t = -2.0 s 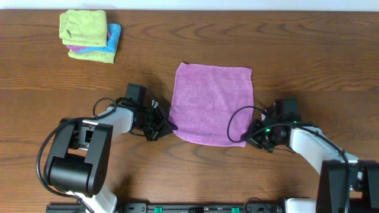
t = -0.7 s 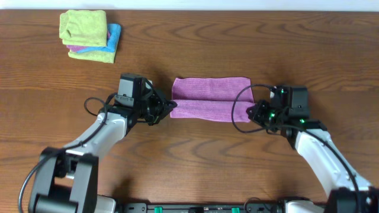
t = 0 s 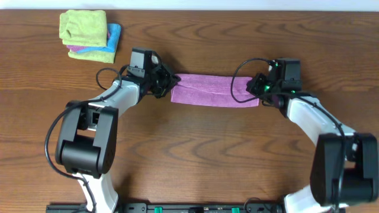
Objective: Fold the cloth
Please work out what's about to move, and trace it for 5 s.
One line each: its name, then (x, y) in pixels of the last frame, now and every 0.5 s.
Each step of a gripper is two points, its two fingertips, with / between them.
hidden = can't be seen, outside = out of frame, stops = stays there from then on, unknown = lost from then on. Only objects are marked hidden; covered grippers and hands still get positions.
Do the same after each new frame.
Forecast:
purple cloth: (214, 91) (213, 90) (210, 91) (210, 91) (210, 91) (209, 91) (207, 92) (206, 91) (198, 90) (192, 91) (187, 91)
robot's left gripper: (179, 79)/(179, 79) (175, 81)/(176, 81) (166, 83)/(172, 74) (174, 73)/(174, 73) (180, 78)/(180, 78) (181, 87)/(181, 87) (181, 89)/(181, 88) (180, 90)/(180, 89) stops
robot's right gripper: (249, 83)/(249, 83) (247, 81)/(252, 84) (247, 85)/(258, 91) (248, 87)/(261, 95) (245, 90)/(259, 100) (243, 92)/(258, 103) (236, 91)/(248, 99) (239, 90)/(239, 90) (218, 82)/(218, 82) (196, 87)/(196, 87) (186, 84)/(186, 84)

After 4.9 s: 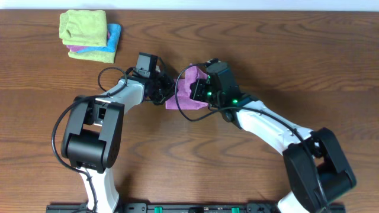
purple cloth: (188, 91) (183, 92) (179, 93) (175, 94) (172, 96) (171, 97) (172, 98) (174, 97) (176, 96) (178, 96) (179, 96)
robot's left gripper: (178, 90)/(178, 89) (176, 91)/(176, 91) (157, 86)/(158, 84) (149, 86)/(152, 84) (133, 86)/(137, 82) (131, 86)/(136, 81) (129, 87)/(135, 79) (126, 98)/(138, 81) (137, 110)/(149, 92) (161, 116)/(174, 98) (164, 126)/(176, 109)
robot's right gripper: (191, 86)/(191, 86) (181, 87)/(181, 87) (175, 94)/(175, 94) (163, 98)/(175, 99) (150, 98)/(172, 100) (152, 101)/(174, 103) (153, 94)/(174, 97) (218, 104)/(247, 103) (253, 141)/(283, 142) (260, 139)/(292, 141) (260, 139)/(292, 142)

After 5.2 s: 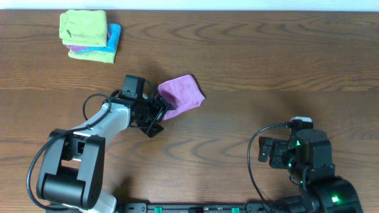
purple cloth: (180, 96) (184, 91) (189, 84) (191, 76) (181, 63) (171, 50) (147, 35) (120, 20) (92, 4) (88, 4) (91, 11)
robot's left gripper: (164, 127)/(175, 109) (170, 118)/(181, 100) (175, 104)/(182, 92) (185, 92)/(186, 91) (177, 82)/(177, 82) (167, 45)/(167, 44) (136, 14)/(136, 14) outside outside outside (89, 15)/(89, 15)

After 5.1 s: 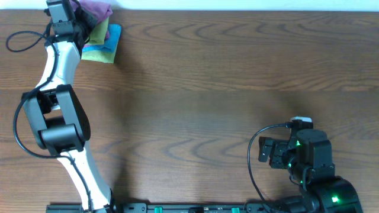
purple cloth: (91, 12) (88, 16) (83, 19) stops
robot's left gripper: (90, 18)/(90, 18) (84, 32)/(84, 31) (81, 34)/(84, 31) (79, 42)/(94, 23) (70, 36)/(87, 16) (87, 39)/(107, 21) (101, 73)/(127, 61) (116, 99)/(143, 95) (97, 143)/(124, 138) (90, 138)/(120, 135) (90, 138)/(119, 135)

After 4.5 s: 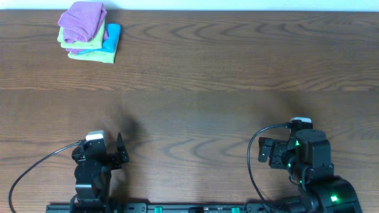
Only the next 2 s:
robot's right gripper: (260, 139)/(292, 142) (260, 139)/(292, 142) (262, 139)/(293, 143) (267, 146)/(298, 148) (267, 146)/(297, 147)

